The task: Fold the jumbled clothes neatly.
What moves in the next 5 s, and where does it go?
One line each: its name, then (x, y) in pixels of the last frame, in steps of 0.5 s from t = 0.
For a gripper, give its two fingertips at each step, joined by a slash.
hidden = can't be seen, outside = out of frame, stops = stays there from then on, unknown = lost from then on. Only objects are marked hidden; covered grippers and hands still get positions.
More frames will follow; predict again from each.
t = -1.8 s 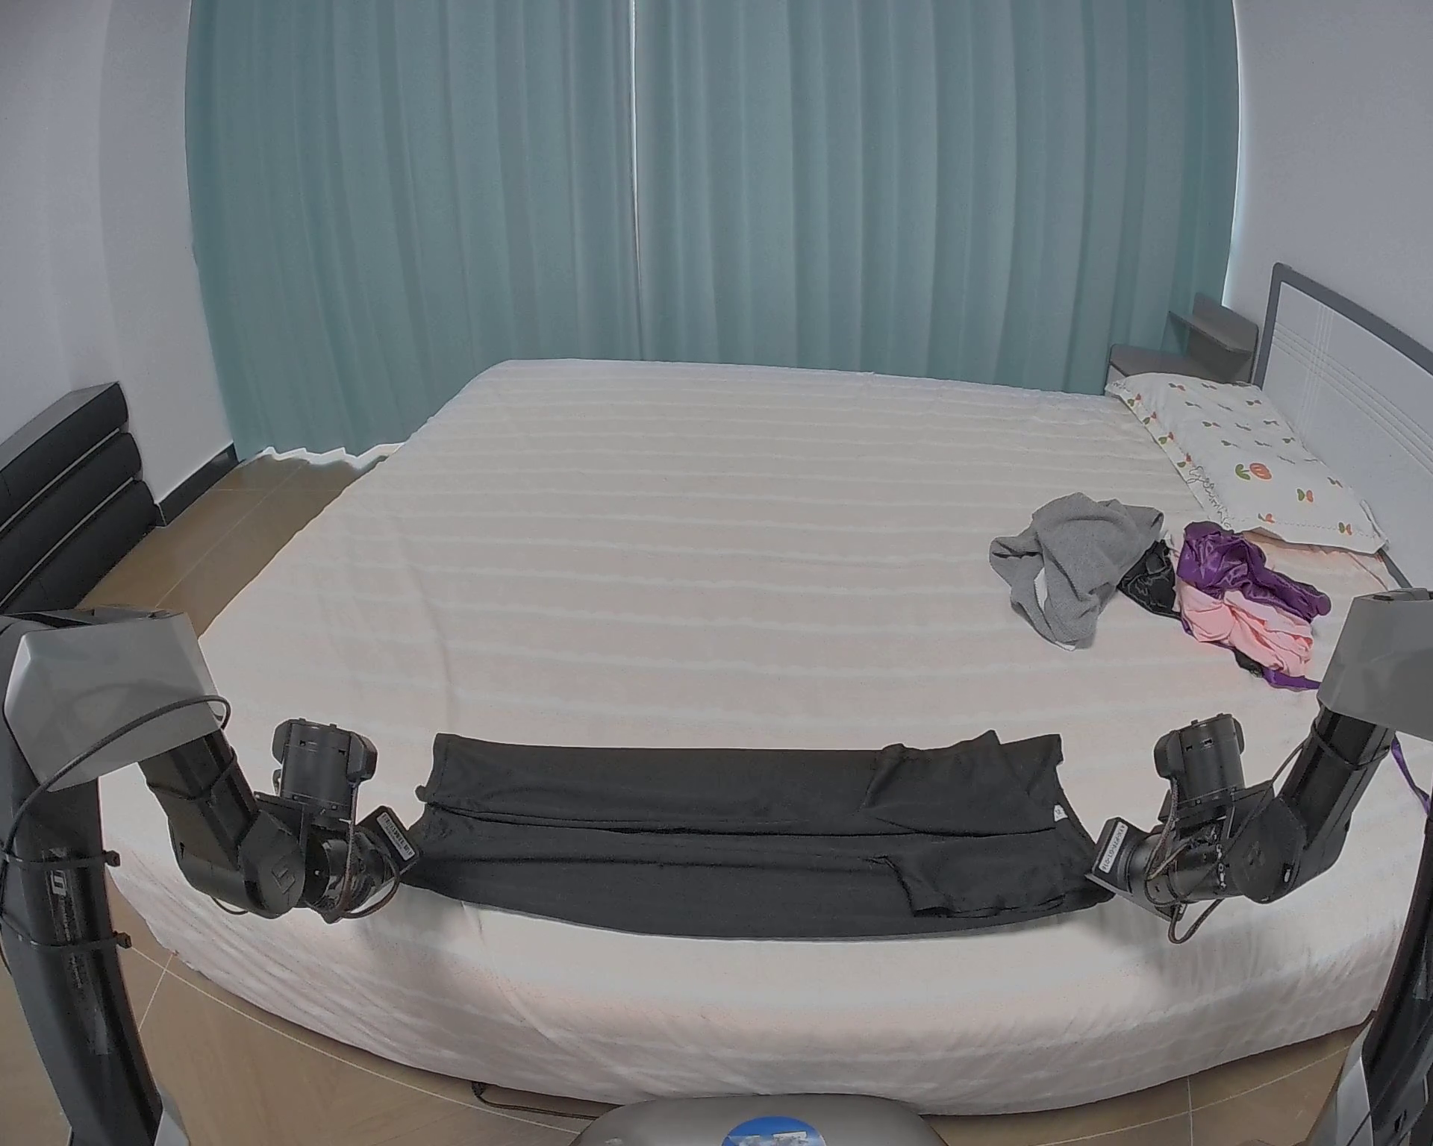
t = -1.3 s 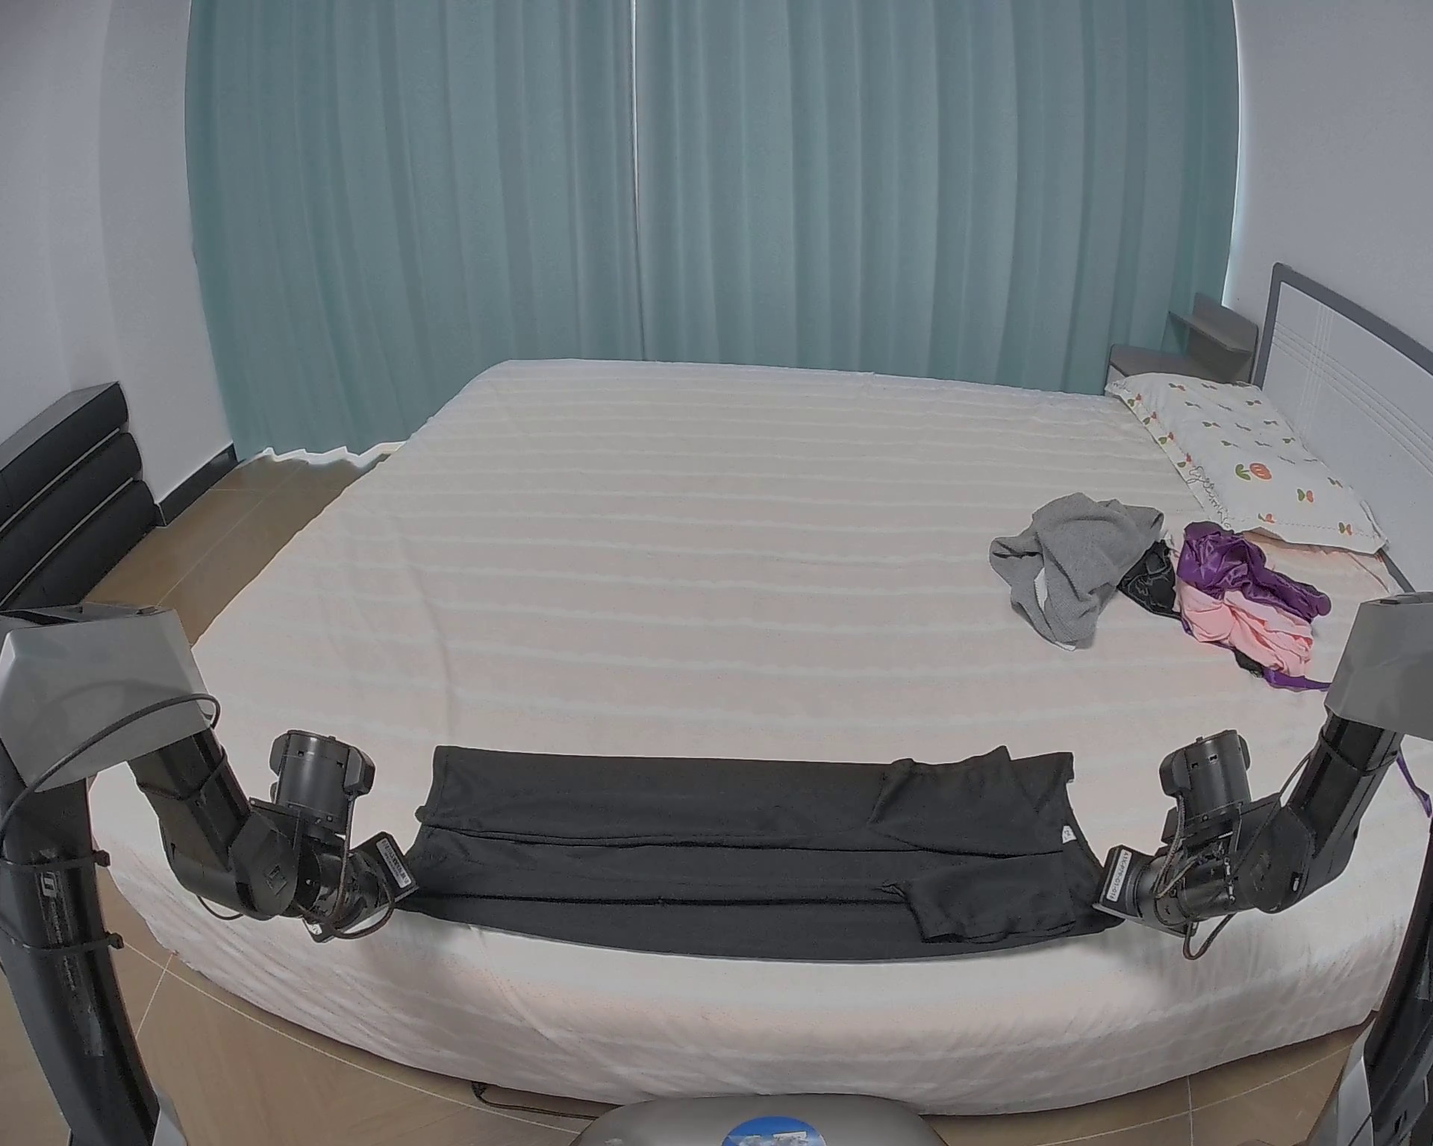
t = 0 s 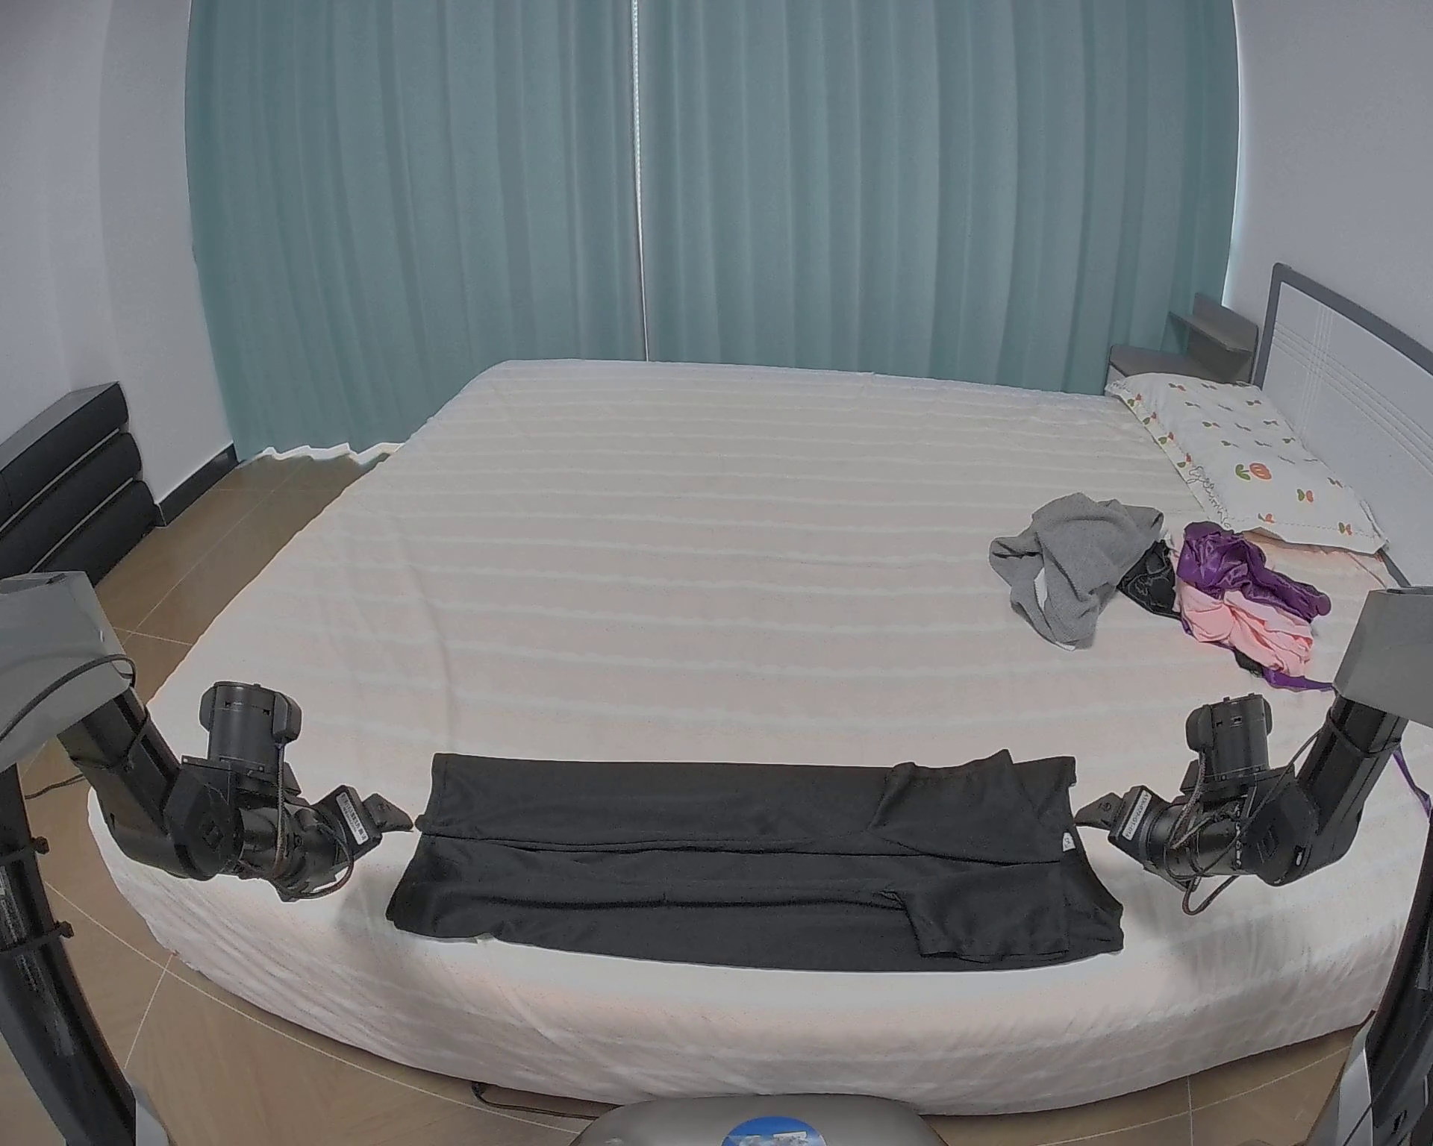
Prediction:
black T-shirt: (761, 864) (761, 864) (761, 864) (761, 864) (761, 864) (761, 854) (761, 837) (764, 824) (720, 829) (669, 836) (607, 846)
robot's left gripper: (334, 875)/(408, 825) (351, 820)/(428, 782) (399, 824)/(477, 803) (420, 841)/(497, 822) (458, 825)/(463, 824) (453, 801)/(458, 799) (460, 789)/(466, 787) (475, 772)/(480, 769) (495, 757)/(501, 753) (519, 755)/(525, 752) (607, 726)/(614, 724)
robot's right gripper: (1080, 820)/(1147, 864) (1069, 836)/(1137, 878) (1047, 846)/(1117, 883) (1043, 856)/(1114, 893) (1044, 857)/(1114, 894) (1057, 844)/(1125, 884) (1059, 841)/(1127, 882) (1058, 842)/(1126, 882) (1056, 843)/(1124, 883) (1050, 849)/(1119, 888) (1041, 855)/(1112, 892)

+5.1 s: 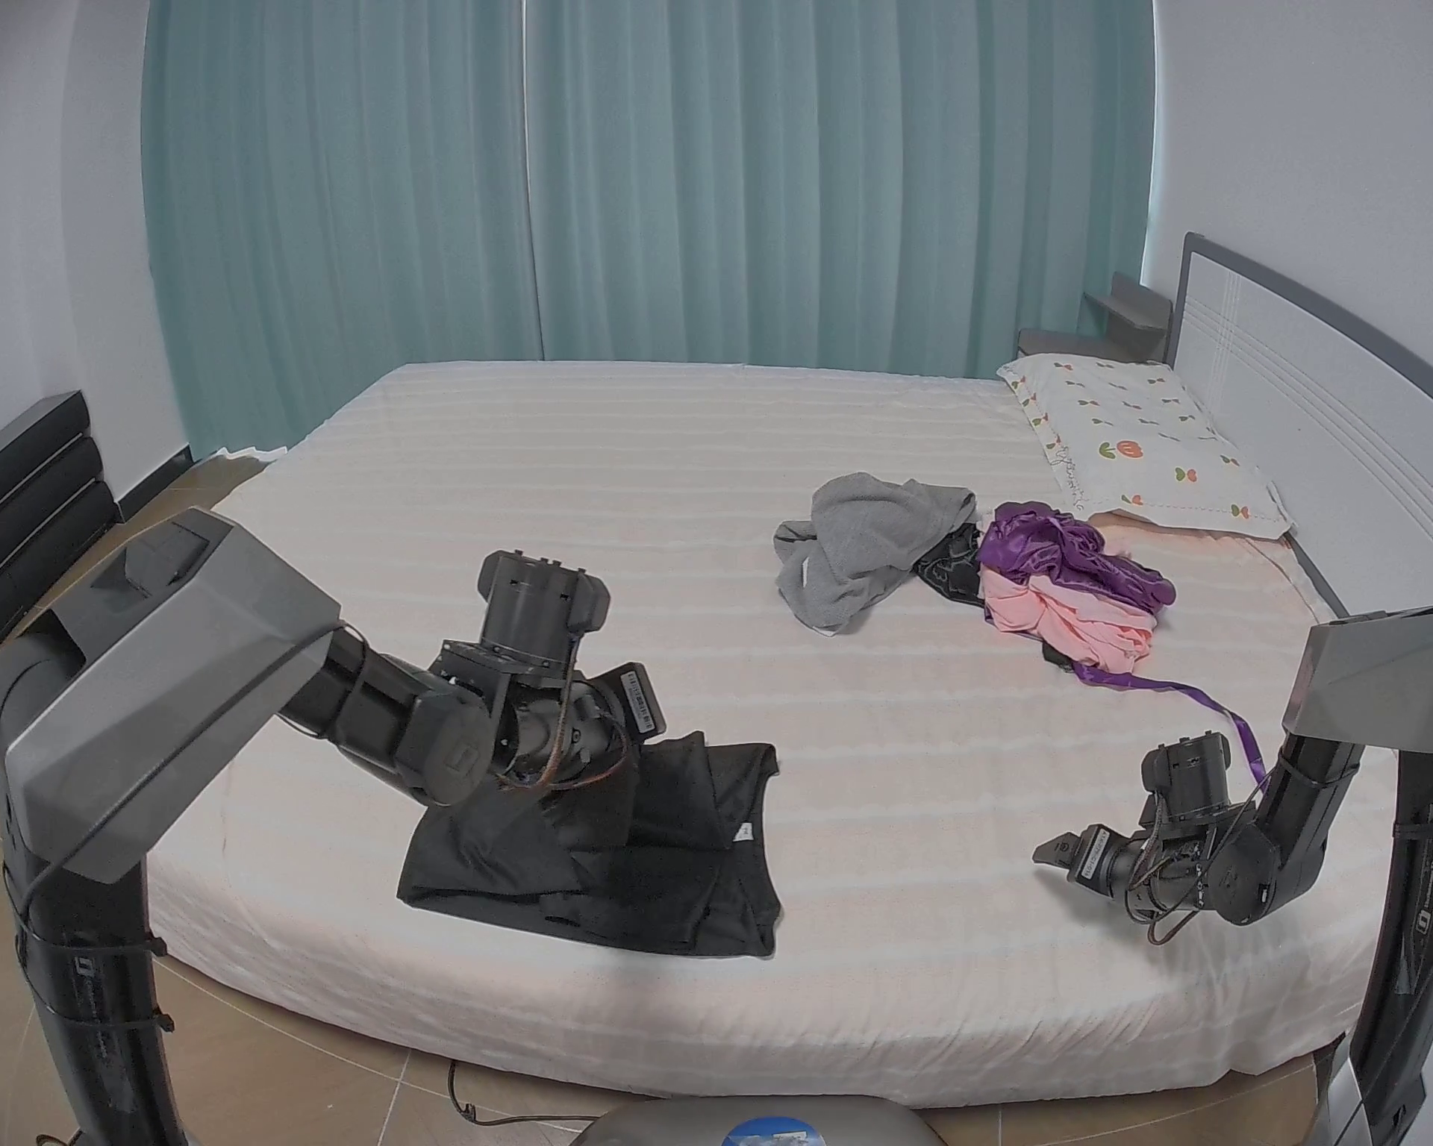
black T-shirt: (596, 848) (580, 862) (584, 862) (592, 862) (643, 862) (737, 859) (816, 860) (878, 864) stops
robot's left gripper: (627, 722)/(635, 719) (653, 761)/(713, 740) (612, 773)/(708, 718) (528, 843)/(590, 757) (510, 860)/(566, 773) stops
robot's right gripper: (1040, 856)/(1111, 893) (1035, 861)/(1107, 896) (1030, 864)/(1103, 899) (1026, 861)/(1098, 897) (1019, 840)/(1091, 877) (960, 829)/(1044, 857) (920, 852)/(1008, 875) (949, 846)/(1038, 869) (1028, 875)/(1117, 884) (1021, 850)/(1103, 872) (1042, 882)/(1064, 887)

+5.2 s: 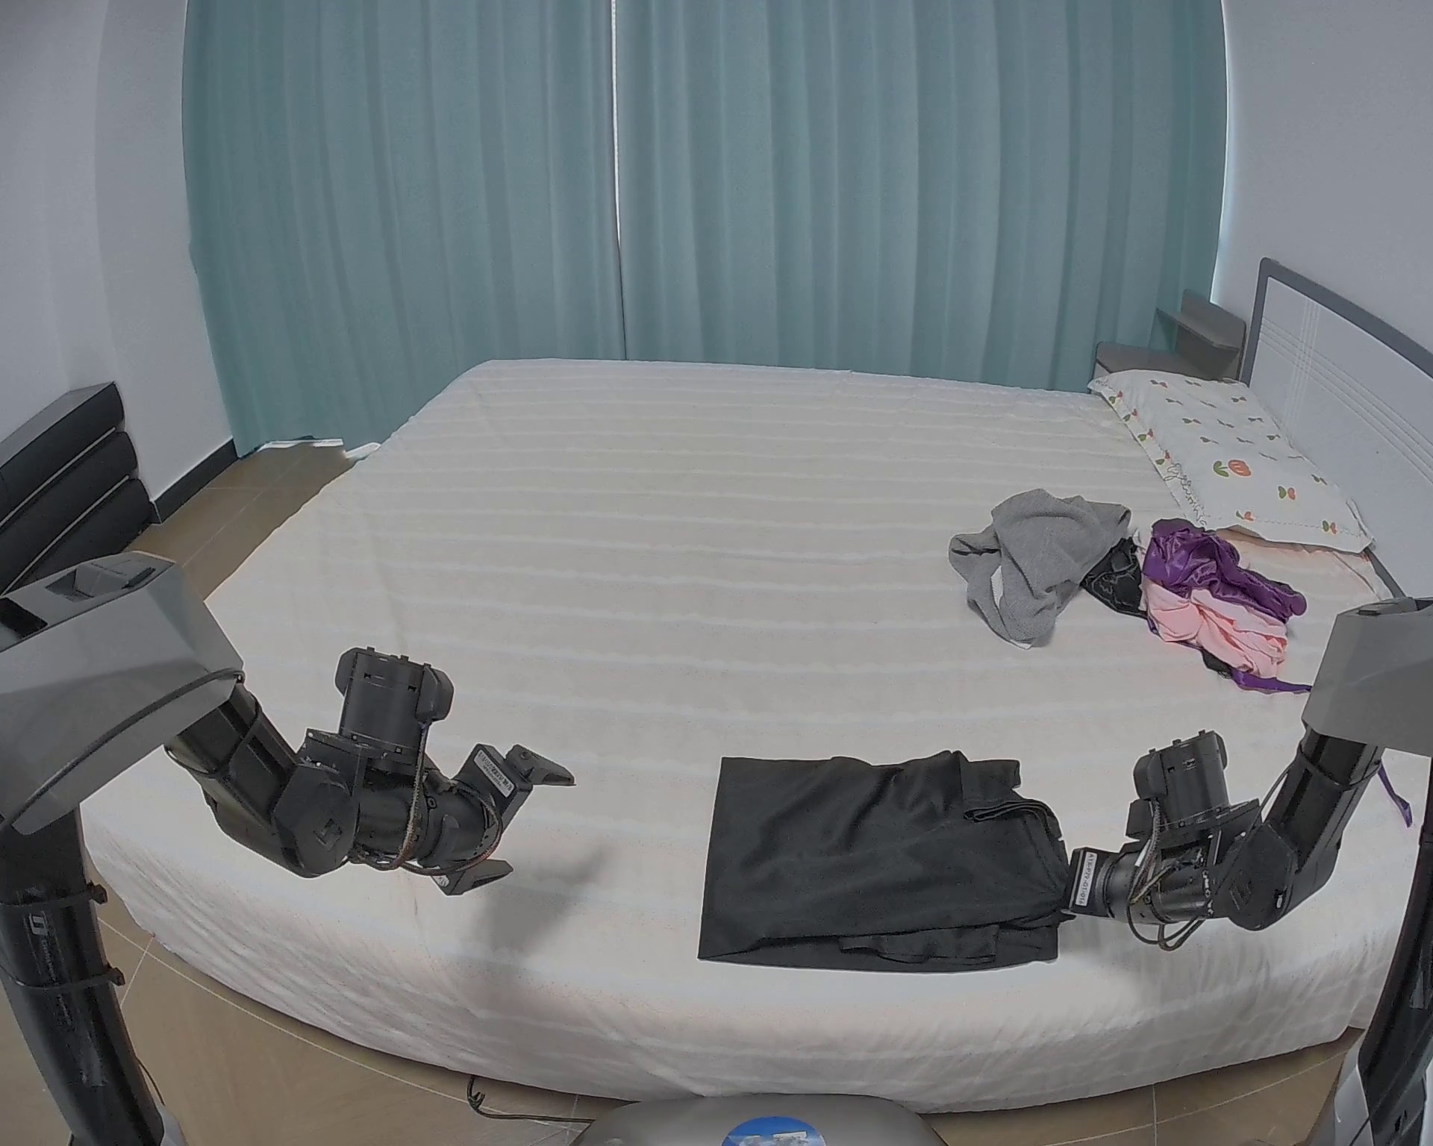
robot's left gripper: (509, 867)/(569, 782) (510, 867)/(569, 782) (510, 867)/(569, 782) (511, 865)/(569, 781) (511, 865)/(570, 781) (511, 866)/(570, 782) (511, 868)/(572, 785) (511, 869)/(572, 786) (511, 868)/(572, 786) (511, 852)/(572, 771) (561, 781)/(621, 698)
robot's right gripper: (1066, 893)/(1071, 894) (1071, 898)/(1102, 901) (1009, 809)/(1087, 843) (917, 790)/(994, 831) (891, 788)/(969, 828) (945, 731)/(1018, 776) (980, 711)/(1046, 756) (978, 727)/(1046, 767) (989, 749)/(1035, 774) (1034, 756)/(1038, 758) (1045, 756)/(1049, 758)

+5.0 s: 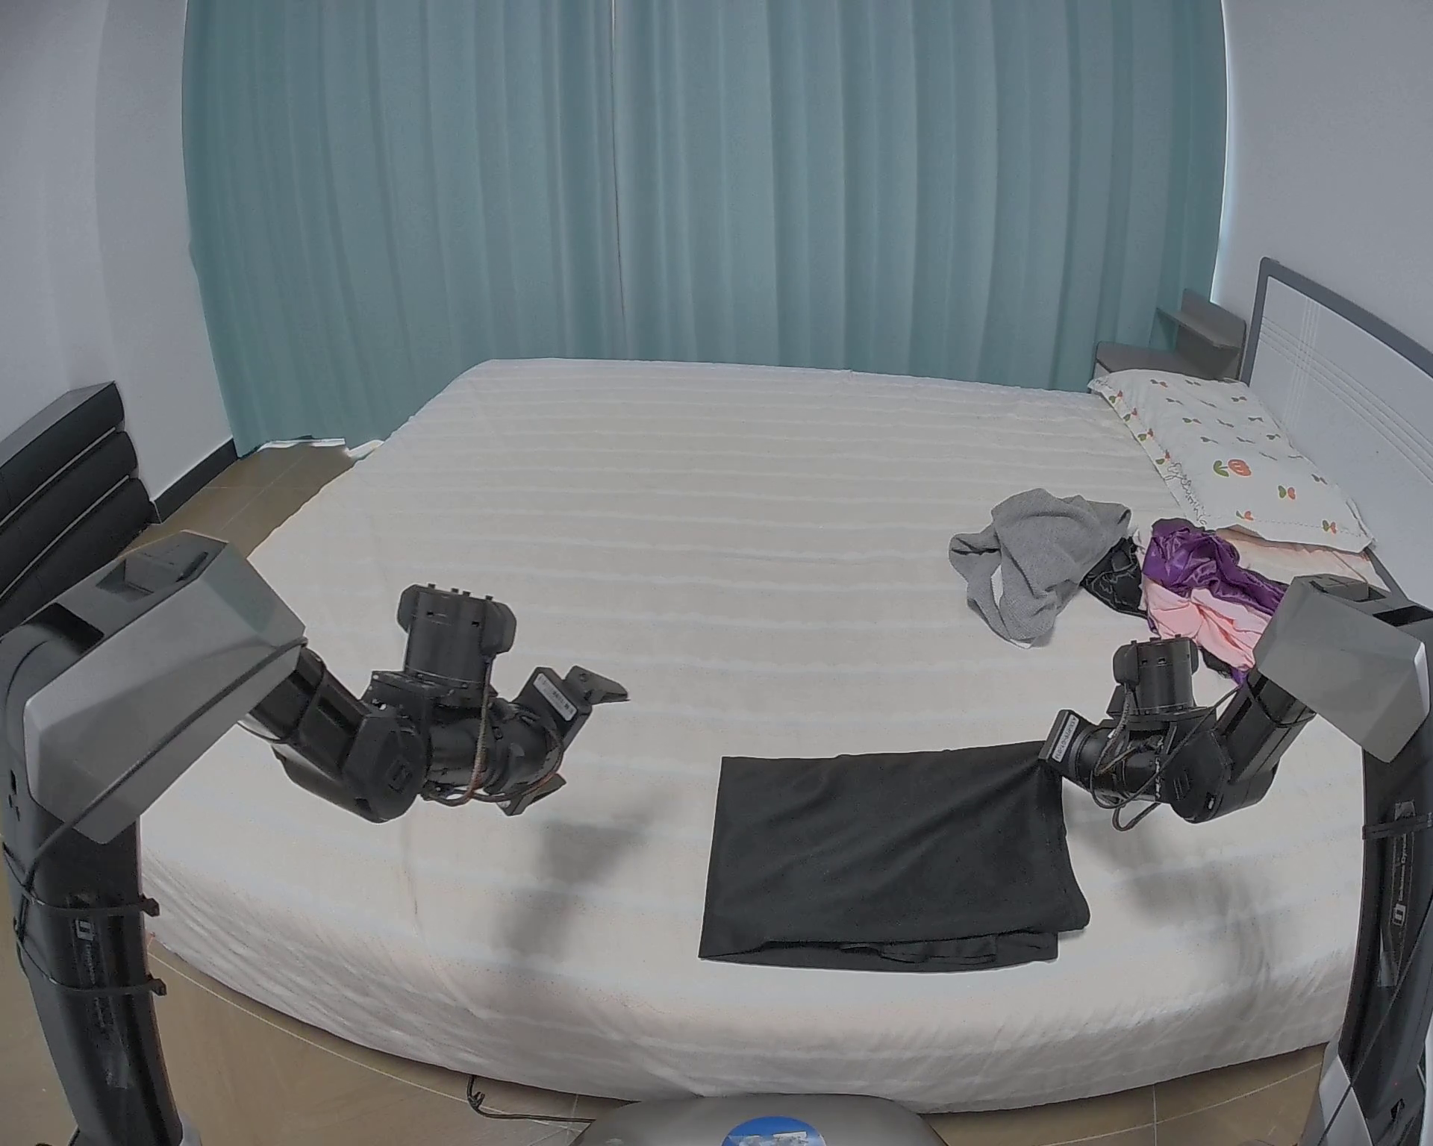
robot's left gripper: (561, 781)/(621, 698) (653, 767)/(722, 697) (684, 790)/(760, 734) (728, 775)/(732, 772) (694, 788)/(761, 741) (710, 793)/(776, 751) (717, 762)/(722, 759) (696, 760)/(700, 757) (664, 777)/(706, 747) (631, 777)/(693, 707) (540, 725)/(581, 640)
robot's right gripper: (1045, 756)/(1049, 758) (1050, 763)/(1054, 765) (1046, 768)/(1050, 770) (1045, 770)/(1049, 772) (1045, 771)/(1049, 773) (1038, 773)/(1042, 775) (1050, 765)/(1054, 768) (1048, 747)/(1052, 750) (1017, 733)/(1065, 768) (994, 787)/(1065, 822) (991, 848)/(1064, 870)

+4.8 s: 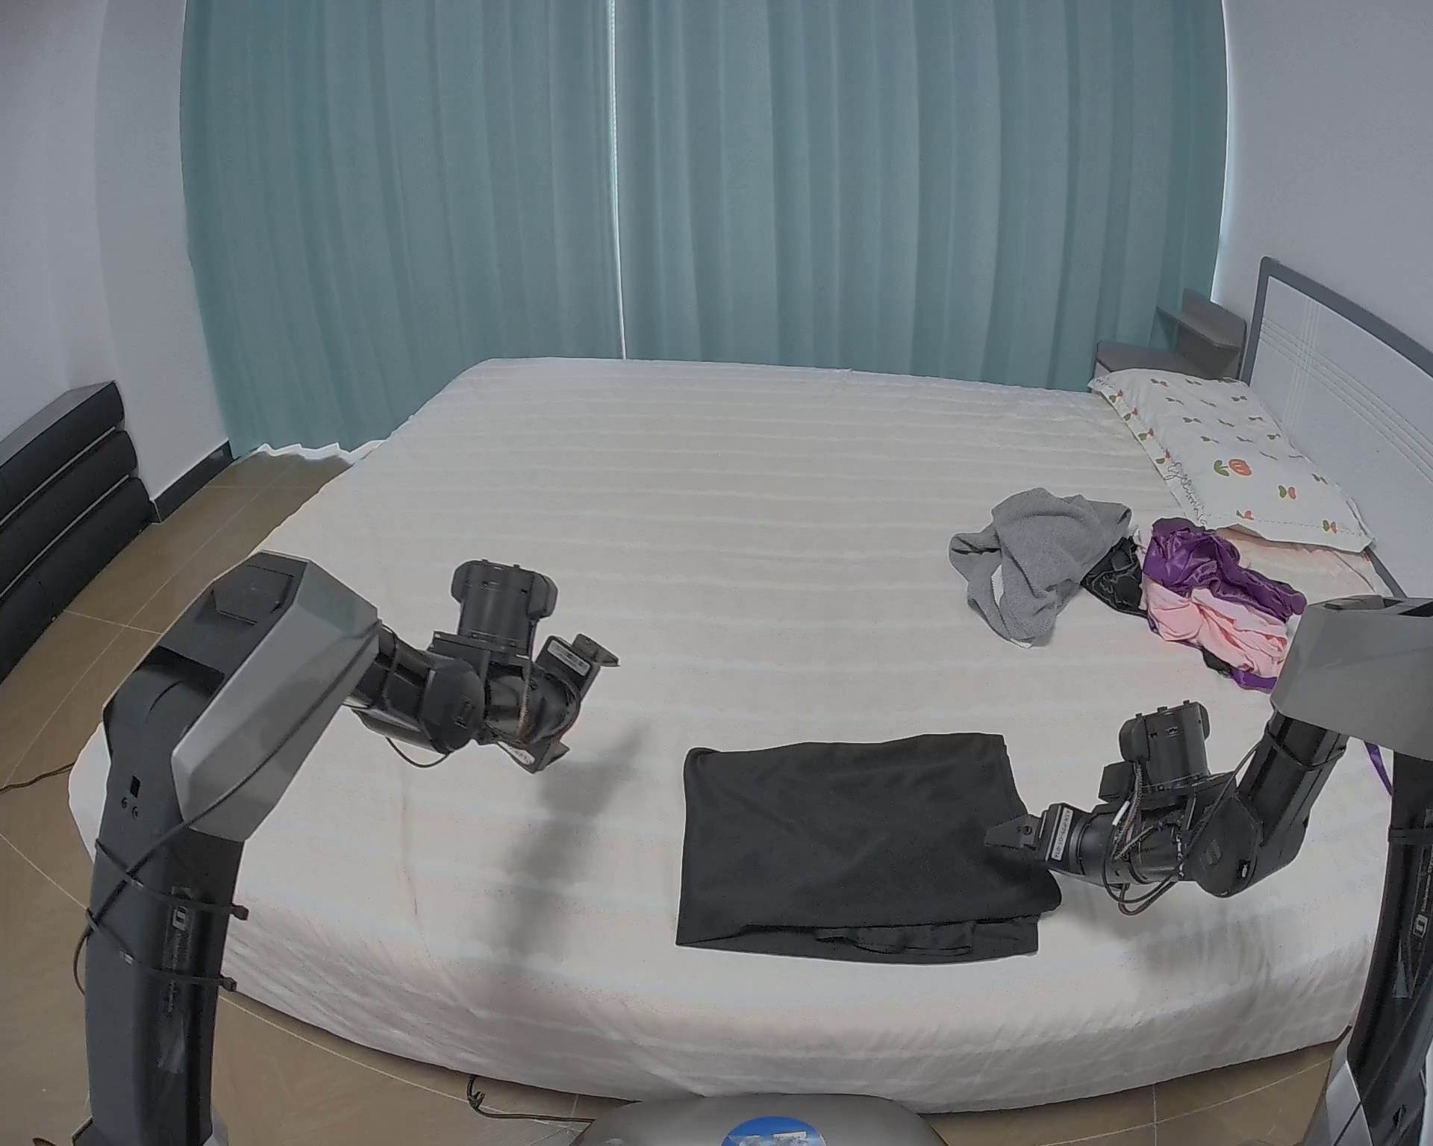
black T-shirt: (862, 851) (862, 851) (867, 851) (867, 851) (867, 851) (867, 851) (868, 850) (868, 848) (869, 848) (867, 836) (841, 829)
robot's left gripper: (568, 749)/(616, 667) (533, 715)/(573, 629) (537, 715)/(576, 630) (538, 720)/(578, 635) (540, 726)/(581, 641) (539, 727)/(580, 643) (540, 727)/(581, 643) (544, 729)/(586, 646) (553, 753)/(602, 672) (597, 793)/(660, 716) (603, 788)/(664, 711)
robot's right gripper: (991, 839)/(1064, 865) (1027, 877)/(1048, 882) (1052, 884)/(1056, 885) (1015, 851)/(1088, 867) (988, 707)/(1047, 756) (977, 707)/(1017, 739) (1005, 724)/(1008, 727) (1018, 721)/(1021, 724) (999, 699)/(1055, 753) (1015, 703)/(1061, 776) (1018, 717)/(1064, 789)

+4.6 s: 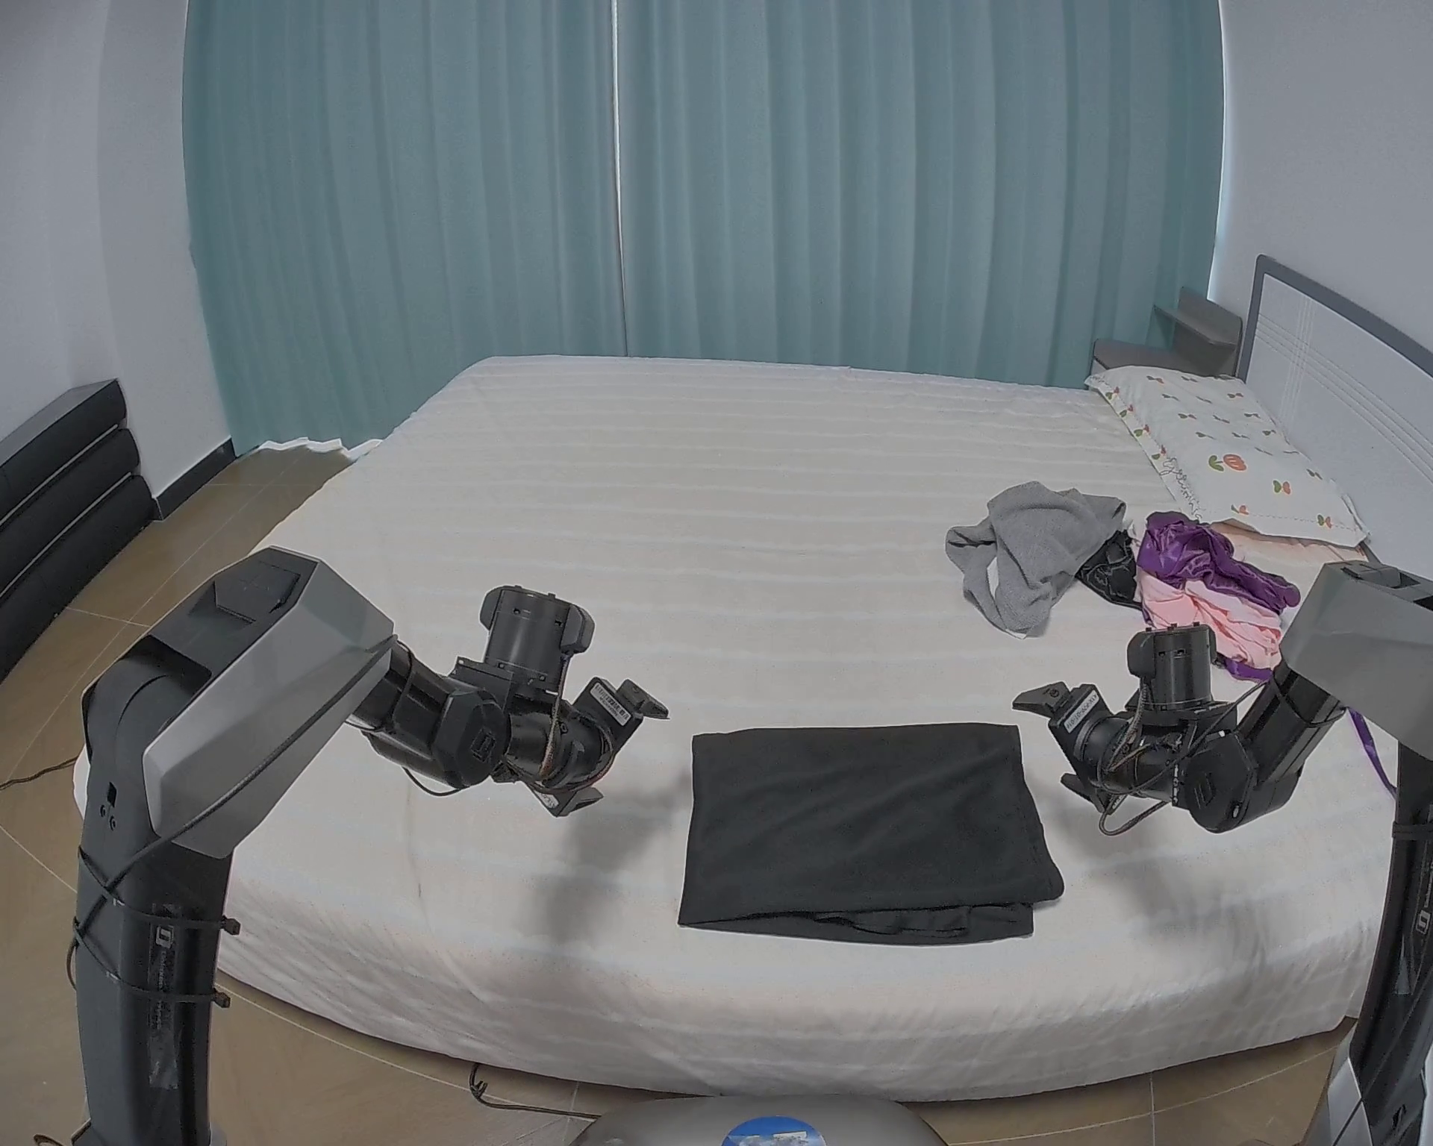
black T-shirt: (867, 833) (835, 828) (804, 824) (793, 833) (793, 833) (792, 833) (791, 833) (790, 833) (787, 832) (784, 826) (773, 822)
robot's left gripper: (599, 793)/(662, 717) (605, 788)/(667, 711) (598, 784)/(660, 707) (598, 796)/(673, 739) (612, 813)/(688, 762) (622, 815)/(685, 775) (642, 795)/(647, 792) (639, 793)/(644, 790) (635, 786)/(640, 782) (621, 774)/(626, 770) (606, 779)/(610, 775)
robot's right gripper: (1019, 706)/(1065, 779) (1018, 718)/(1064, 790) (1014, 727)/(1061, 798) (1009, 734)/(1058, 803) (1007, 739)/(1056, 807) stops

